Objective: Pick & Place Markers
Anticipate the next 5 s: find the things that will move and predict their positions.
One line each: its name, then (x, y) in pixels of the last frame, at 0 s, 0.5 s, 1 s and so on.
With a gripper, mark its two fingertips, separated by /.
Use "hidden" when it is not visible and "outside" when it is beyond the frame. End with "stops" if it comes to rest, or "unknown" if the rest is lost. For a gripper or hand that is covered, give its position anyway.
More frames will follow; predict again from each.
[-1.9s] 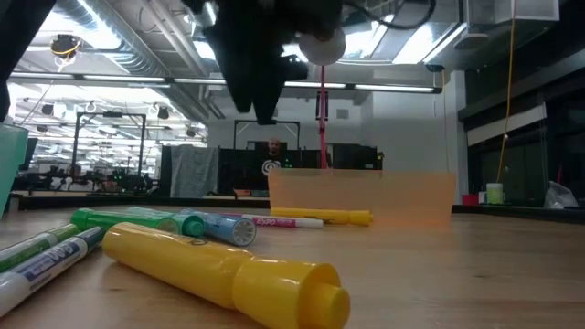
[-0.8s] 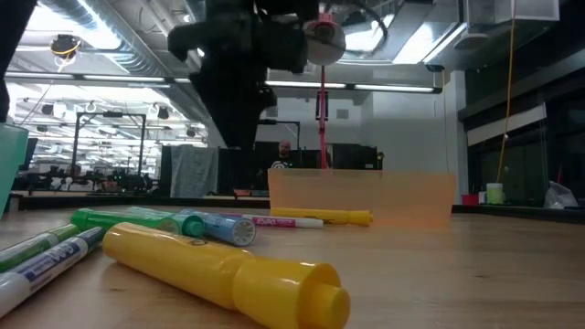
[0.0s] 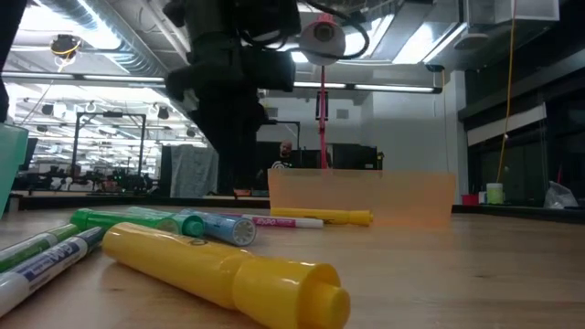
pink Expo marker: (266, 220) (266, 220) (266, 220) (266, 220) (268, 215) (271, 192) (275, 170) (300, 151) (325, 132) (346, 122) (346, 147)
robot's left gripper: (252, 174)/(242, 174) (256, 208)/(246, 212) (250, 223)/(238, 227) (240, 228)/(232, 231) (234, 230)/(232, 231) (237, 210)/(235, 210) (254, 175)/(252, 174) (311, 123)/(310, 122) (314, 129)/(314, 129) (334, 122)/(335, 122) (337, 149)/(337, 149)

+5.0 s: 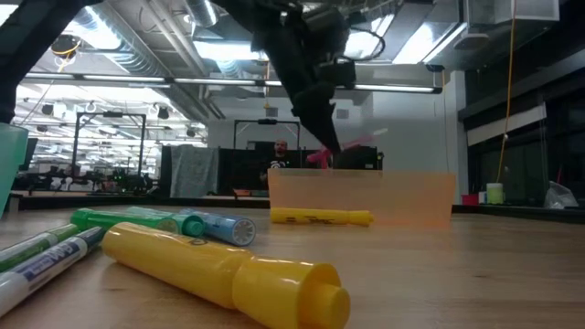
pink Expo marker: (346, 147) (346, 156) (347, 171) (353, 214) stops
robot's left gripper: (337, 149)/(337, 149) (334, 164)/(335, 164) (334, 164)/(334, 165) (327, 152)/(327, 152) (318, 90)/(315, 86) (273, 71)/(252, 62) (228, 61)/(183, 42) (190, 76)/(136, 55) (183, 136)/(134, 130) (184, 182)/(138, 184) (172, 200)/(125, 202)

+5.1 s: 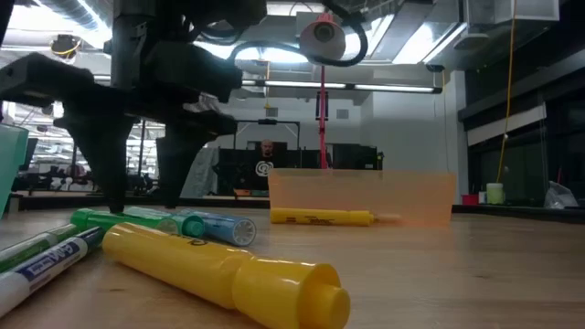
teal highlighter: (164, 220) (164, 220) (164, 220) (165, 220) (165, 220) (165, 220) (165, 220) (160, 218) (186, 135) (203, 46) hidden
blue highlighter: (216, 226) (216, 226) (216, 226) (216, 226) (216, 226) (214, 226) (216, 226) (256, 225) (276, 224) (289, 222) (276, 223)
robot's left gripper: (173, 207)/(126, 210) (186, 210)/(143, 215) (187, 210)/(143, 216) (190, 210)/(149, 215) (181, 213)/(135, 218) (180, 227)/(136, 233) (168, 229)/(142, 232) (159, 224)/(148, 225) (180, 149)/(170, 148) (189, 24)/(182, 17) outside

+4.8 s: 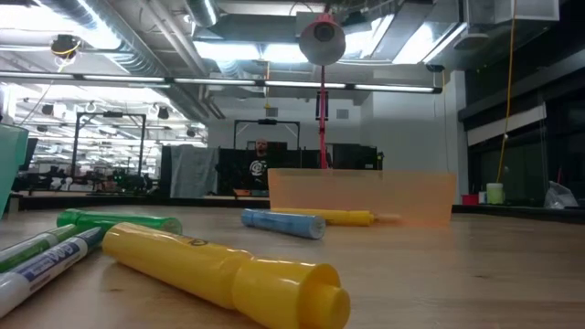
blue highlighter: (283, 223) (266, 224) (276, 224) (293, 222) (272, 224) (278, 223) (277, 224) (276, 224) (281, 224) (284, 223) (278, 224)

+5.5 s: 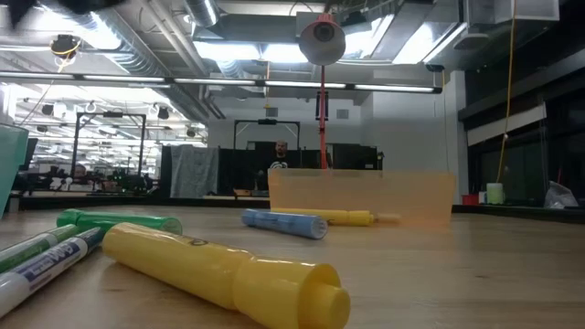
blue highlighter: (284, 223) (281, 223) (278, 223) (282, 223) (284, 223) (278, 223) (277, 223) (277, 223) (271, 223) (263, 223) (244, 200)
robot's left gripper: (11, 36)/outside (202, 78)/(179, 62) (247, 142)/(224, 138) (266, 167)/(239, 169) (283, 167)/(258, 170) (275, 208)/(247, 215) (270, 224)/(242, 231) (268, 225)/(240, 232) (249, 230)/(240, 231) (243, 231)/(235, 233) (239, 213)/(231, 214)

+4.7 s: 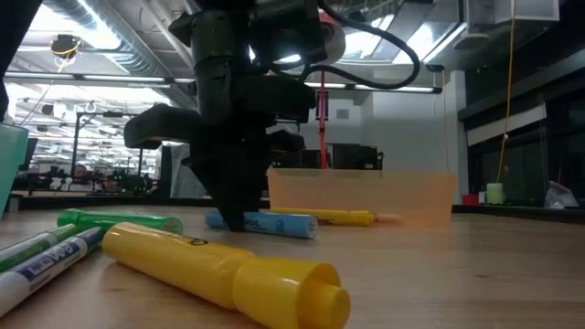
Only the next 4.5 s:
blue highlighter: (261, 223) (234, 176) (204, 91) (157, 24) hidden hidden hidden hidden hidden hidden
robot's left gripper: (243, 231)/(235, 233) (224, 187)/(216, 187) (203, 109)/(196, 107) (84, 4)/outside outside outside outside outside outside outside

